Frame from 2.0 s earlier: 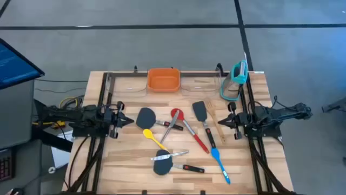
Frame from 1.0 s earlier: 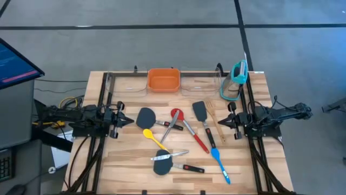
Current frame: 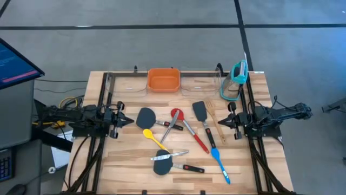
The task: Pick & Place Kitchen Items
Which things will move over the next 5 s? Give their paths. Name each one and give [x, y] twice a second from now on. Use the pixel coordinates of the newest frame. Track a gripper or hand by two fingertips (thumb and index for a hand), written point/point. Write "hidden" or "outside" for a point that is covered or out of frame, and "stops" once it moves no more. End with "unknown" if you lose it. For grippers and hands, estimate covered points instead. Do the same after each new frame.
robot's left gripper: [134, 122]/[134, 122] [134, 122]/[134, 122] [134, 122]/[134, 122] [134, 122]/[134, 122] [134, 122]/[134, 122] [134, 122]/[134, 122] [133, 121]/[133, 121] [135, 115]/[135, 115] [145, 110]/[145, 110] [145, 107]/[145, 107] [145, 113]/[145, 113]
robot's right gripper: [218, 122]/[218, 122] [218, 122]/[218, 122] [218, 122]/[218, 122] [218, 122]/[218, 122] [218, 122]/[218, 122] [218, 122]/[218, 122] [218, 122]/[218, 122] [220, 119]/[220, 119] [221, 112]/[221, 112] [217, 110]/[217, 110] [204, 114]/[204, 114]

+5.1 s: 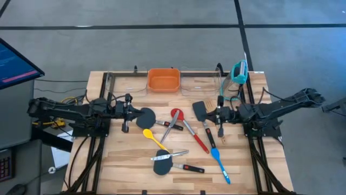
silver table knife: [170, 155] [170, 155] [170, 155] [170, 155] [170, 155] [170, 155] [170, 155] [170, 155] [169, 147] [170, 133] [171, 121]
robot's left gripper: [145, 113]/[145, 113] [145, 115]/[145, 115] [145, 116]/[145, 116] [145, 116]/[145, 116] [145, 116]/[145, 116] [145, 116]/[145, 116] [146, 116]/[146, 116] [146, 116]/[146, 117] [146, 116]/[146, 117] [145, 116]/[145, 116] [144, 121]/[144, 121]
robot's right gripper: [201, 117]/[201, 117] [188, 135]/[188, 135] [179, 144]/[179, 144] [177, 148]/[177, 148] [177, 157]/[177, 151] [177, 157]/[177, 149] [177, 158]/[177, 150] [176, 154]/[176, 151] [175, 153]/[175, 152] [175, 137]/[176, 135] [178, 126]/[178, 125]

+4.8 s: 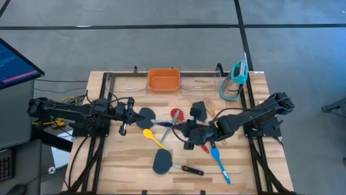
silver table knife: [171, 126] [171, 115] [165, 90] [165, 84] [164, 81] [164, 82] [163, 84] [163, 84] [162, 82] [157, 75] [153, 68]
robot's left gripper: [145, 119]/[145, 119] [145, 121]/[145, 121] [149, 115]/[149, 115] [152, 96]/[152, 96] [155, 91]/[156, 91] [156, 86]/[157, 90] [163, 80]/[166, 85] [163, 81]/[164, 82] [164, 82]/[164, 82] [161, 75]/[161, 75] [154, 66]/[154, 66]
robot's right gripper: [178, 127]/[179, 126] [177, 114]/[177, 113] [170, 93]/[170, 92] [169, 80]/[170, 79] [170, 84]/[170, 83] [169, 84]/[169, 83] [169, 84]/[170, 83] [169, 84]/[170, 83] [170, 83]/[170, 82] [172, 79]/[175, 71] [182, 76]/[187, 66]

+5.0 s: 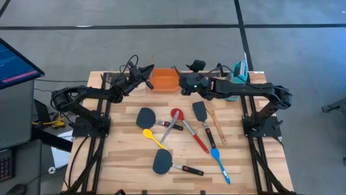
silver table knife: [153, 68] [156, 69] [159, 74] [162, 77] [165, 78] [168, 79] stops
passer-by's hand: outside outside [9, 36]/[7, 40] [52, 35]/[50, 39] [122, 10]/[120, 14] [164, 18]/[162, 23] [222, 13]/[219, 18] [281, 8]/[276, 14] outside outside outside
robot's left gripper: [154, 66]/[154, 66] [160, 66]/[160, 66] [162, 73]/[162, 73] [166, 75]/[166, 75] [166, 77]/[166, 77] [166, 75]/[167, 77] [168, 72]/[169, 73] [165, 75]/[165, 75] [150, 85]/[150, 86] [148, 92]/[149, 92] [150, 98]/[150, 98]
robot's right gripper: [182, 76]/[187, 66] [199, 87]/[200, 85] [202, 96]/[202, 96] [201, 97]/[201, 97] [201, 97]/[201, 97] [201, 97]/[201, 97] [200, 95]/[200, 95] [200, 95]/[200, 95] [200, 96]/[200, 96] [194, 95]/[194, 95] [188, 91]/[188, 91]

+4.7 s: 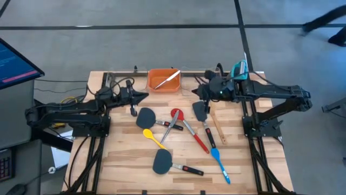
robot's left gripper: [149, 95]/[149, 95] [150, 100]/[150, 100] [151, 106]/[151, 106] [151, 111]/[151, 111] stops
robot's right gripper: [192, 91]/[192, 91] [189, 92]/[189, 92] [184, 104]/[184, 104] [176, 109]/[176, 109] [176, 114]/[176, 114] [180, 106]/[180, 106] [198, 108]/[198, 108] [209, 112]/[209, 112] [207, 118]/[207, 118] [207, 128]/[209, 127] [205, 132]/[211, 128]

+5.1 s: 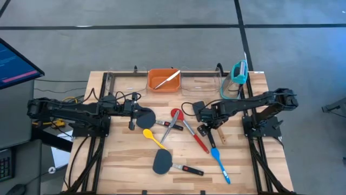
narrow black spatula: [204, 122] [204, 122] [204, 122] [204, 122] [204, 122] [204, 122] [204, 123] [203, 121] [202, 108] [200, 92] [187, 93]
robot's left gripper: [151, 112]/[151, 112] [151, 112]/[151, 112] [151, 112]/[151, 113] [151, 112]/[151, 113] [151, 112]/[151, 113] [151, 112]/[151, 113] [151, 112]/[151, 113] [151, 112]/[151, 113] [151, 112]/[151, 113] [154, 108]/[154, 108] [163, 99]/[163, 99]
robot's right gripper: [205, 132]/[211, 128] [204, 132]/[210, 127] [204, 131]/[210, 126] [203, 130]/[209, 125] [203, 129]/[209, 125] [204, 130]/[210, 125] [205, 134]/[210, 130] [206, 133]/[208, 130] [205, 111]/[208, 109] [200, 94]/[203, 92] [183, 100]/[185, 96]

